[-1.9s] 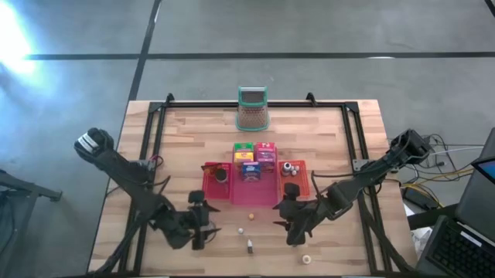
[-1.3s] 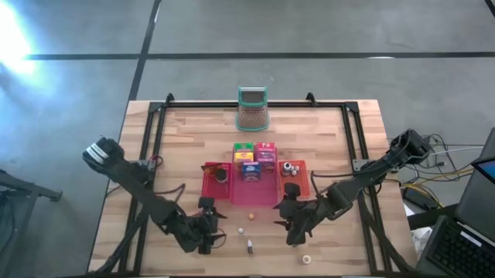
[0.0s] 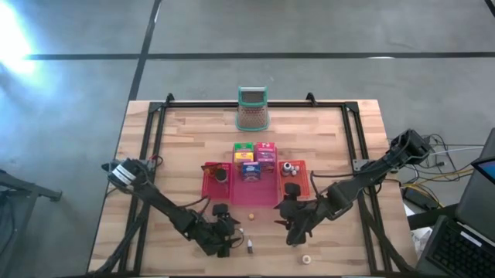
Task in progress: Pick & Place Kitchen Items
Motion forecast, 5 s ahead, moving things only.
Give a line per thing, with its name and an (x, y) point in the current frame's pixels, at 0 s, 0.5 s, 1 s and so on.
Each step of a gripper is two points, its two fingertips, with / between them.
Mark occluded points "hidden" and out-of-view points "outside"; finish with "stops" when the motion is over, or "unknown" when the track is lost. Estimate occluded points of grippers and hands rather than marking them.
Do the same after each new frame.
small white-capped bottle: (241, 231) (241, 231) (241, 231) (241, 231) (241, 232) (250, 228) (260, 215) (262, 214) stops
robot's left gripper: (239, 223)/(240, 238) (240, 225)/(241, 237) (240, 227)/(241, 234) (240, 228)/(241, 233) (242, 230)/(242, 235) (252, 227)/(252, 233) (263, 212)/(263, 217) (264, 210)/(264, 216) (267, 206)/(267, 212) stops
robot's right gripper: (275, 221)/(274, 210) (275, 220)/(274, 211) (275, 221)/(274, 210) (275, 220)/(274, 211) (272, 223)/(271, 212) (267, 224)/(266, 214) (267, 226)/(266, 214) (265, 220)/(264, 209) (263, 217)/(262, 206) stops

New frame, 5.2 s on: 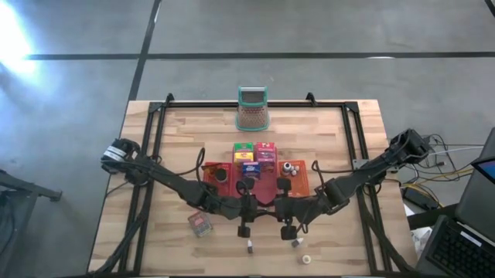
small white-capped bottle: (265, 211) (268, 210) (286, 193) (294, 182) (294, 175) (294, 174) (294, 174) (293, 174) (290, 176) (288, 178) hidden
robot's left gripper: (268, 205)/(268, 211) (261, 201)/(261, 212) (249, 186)/(251, 199) (252, 183)/(255, 196) (253, 183)/(256, 196) (253, 183)/(256, 196) (253, 183)/(256, 196) (253, 183)/(256, 196) (253, 183)/(256, 196) (251, 182)/(253, 195) (239, 159)/(243, 172)
robot's right gripper: (262, 213)/(262, 209) (266, 212)/(265, 208) (283, 194)/(284, 190) (291, 182)/(292, 179) (294, 174)/(295, 172) (296, 173)/(297, 171) (297, 173)/(298, 171) (297, 172)/(298, 171) (292, 182)/(292, 181) (297, 183)/(297, 180) (295, 187)/(294, 181)

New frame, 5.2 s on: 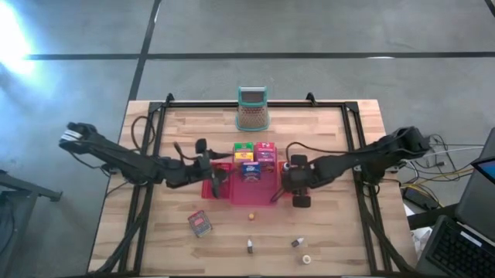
robot's left gripper: (234, 154)/(238, 167) (231, 152)/(235, 166) (231, 152)/(235, 166) (231, 152)/(235, 166) (231, 152)/(235, 166) (231, 152)/(235, 166) (231, 160)/(234, 174) (212, 198)/(212, 212) (209, 206)/(209, 221) (215, 188)/(218, 202) (215, 188)/(218, 202)
robot's right gripper: (291, 187)/(290, 180) (291, 184)/(290, 178) (291, 184)/(290, 177) (291, 186)/(291, 180) (288, 186)/(290, 178) (291, 185)/(293, 179) (287, 209)/(287, 200) (286, 216)/(285, 210) (282, 222)/(281, 211) (261, 221)/(260, 211) (254, 221)/(254, 210)

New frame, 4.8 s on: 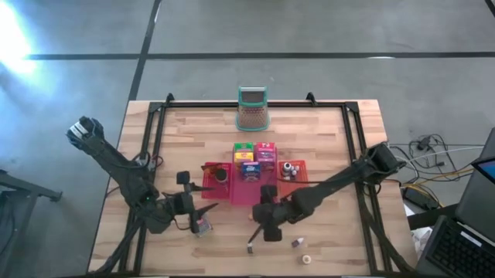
small orange-capped bottle: (251, 217) hidden hidden hidden hidden hidden hidden (302, 175) (302, 175) (302, 171) (300, 171)
robot's right gripper: (257, 220)/(257, 209) (253, 222)/(252, 211) (250, 224)/(249, 213) (251, 222)/(250, 215) (252, 221)/(252, 217) (283, 215)/(282, 211) (301, 186)/(302, 182) (299, 177)/(300, 174) (301, 177)/(302, 174) (300, 173)/(301, 170) (298, 174)/(299, 171)

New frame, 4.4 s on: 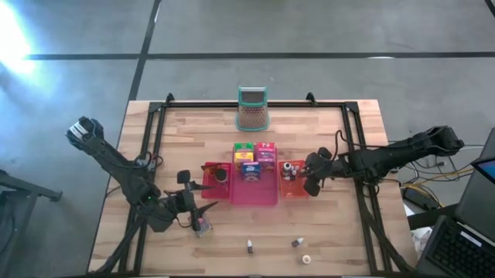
robot's left gripper: (215, 187)/(219, 201) (215, 187)/(219, 201) (216, 186)/(219, 200) (216, 186)/(219, 200) (216, 186)/(219, 200) (216, 186)/(219, 200) (216, 186)/(219, 200) (215, 186)/(218, 200) (215, 186)/(218, 200) (215, 192)/(217, 206) (197, 213)/(194, 226)
robot's right gripper: (301, 173)/(302, 170) (298, 174)/(300, 171) (298, 175)/(299, 171) (297, 176)/(300, 170) (293, 173)/(294, 167) (300, 189)/(301, 186) (287, 213)/(287, 212) (284, 227)/(284, 223) (306, 252)/(307, 245) (297, 249)/(297, 239) (282, 238)/(282, 230)

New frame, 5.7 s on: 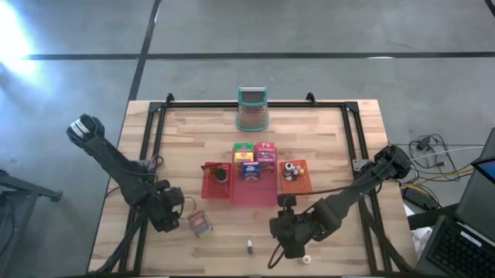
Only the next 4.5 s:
red and grey spice box: (200, 223) (200, 223) (213, 234) (228, 242) (234, 243) (238, 245) stops
robot's left gripper: (176, 204)/(179, 215) (188, 205)/(189, 216) (201, 218)/(201, 229) (218, 227)/(217, 239) (230, 224)/(228, 236) (217, 206)/(218, 218) (210, 196)/(211, 209) stops
robot's right gripper: (276, 229)/(275, 224) (275, 228)/(275, 224) (276, 230)/(275, 223) (279, 236)/(278, 228) (272, 245)/(272, 234) (254, 258)/(254, 241) (244, 257)/(247, 238) (244, 250)/(248, 233) (244, 253)/(249, 234) (243, 257)/(247, 238)

